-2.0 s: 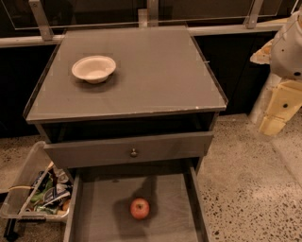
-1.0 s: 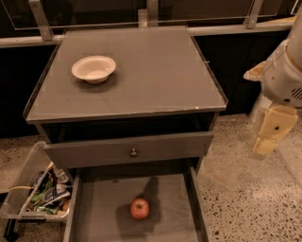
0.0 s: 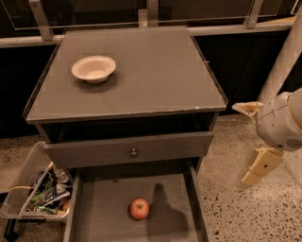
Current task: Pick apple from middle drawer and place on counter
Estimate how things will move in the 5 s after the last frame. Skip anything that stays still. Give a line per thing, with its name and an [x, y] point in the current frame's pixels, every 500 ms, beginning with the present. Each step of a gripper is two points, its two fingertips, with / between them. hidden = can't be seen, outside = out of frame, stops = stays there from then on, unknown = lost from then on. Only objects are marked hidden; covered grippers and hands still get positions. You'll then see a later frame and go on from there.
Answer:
robot gripper: [232, 107]/[238, 186] [226, 111]/[233, 189] [215, 121]/[222, 197] [195, 136]/[198, 207] [188, 144]/[189, 213] [182, 151]/[182, 218] [176, 159]/[173, 220] [175, 160]/[172, 220] [168, 163]/[165, 222] [161, 168]/[159, 224] [157, 172]/[156, 226]

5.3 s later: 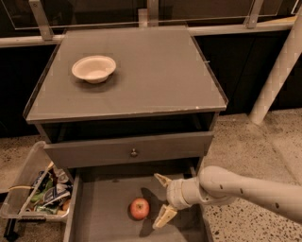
robot gripper: [154, 174]/[154, 227] [154, 177]/[153, 226] [153, 179]/[151, 226] [149, 181]/[147, 228] [143, 184]/[142, 232] [142, 186]/[140, 234] [140, 188]/[138, 232] [138, 194]/[136, 226] [137, 197]/[135, 222] [137, 196]/[135, 221] [139, 195]/[137, 220]

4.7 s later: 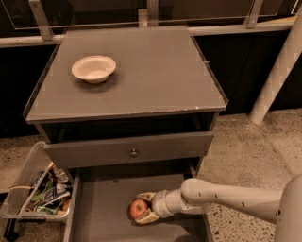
red apple: [140, 209] [143, 207] [149, 203] [156, 196] [164, 190] [167, 178] [170, 166] [176, 136] [179, 105] [180, 98] [181, 94]
robot gripper: [137, 196]/[135, 221] [141, 193]/[139, 219] [146, 188]/[145, 216] [153, 181]/[153, 211] [159, 173]/[160, 206] [162, 161]/[163, 195] [164, 149]/[167, 185] [168, 118]/[172, 155] [171, 87]/[176, 123] [173, 79]/[177, 116] [174, 75]/[176, 112]

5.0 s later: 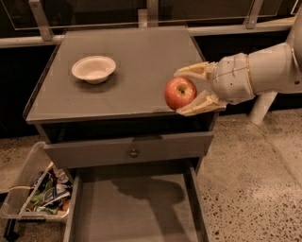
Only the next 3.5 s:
red apple: [181, 94] [185, 74] [185, 65] [184, 63] [183, 60] [168, 65] [153, 70] [154, 71]
robot gripper: [174, 75]/[176, 112] [181, 55]/[178, 90] [183, 48]/[177, 80] [183, 47]/[176, 76] [183, 45]/[175, 72] [167, 51]/[161, 77] [151, 56]/[147, 81] [152, 56]/[147, 81]

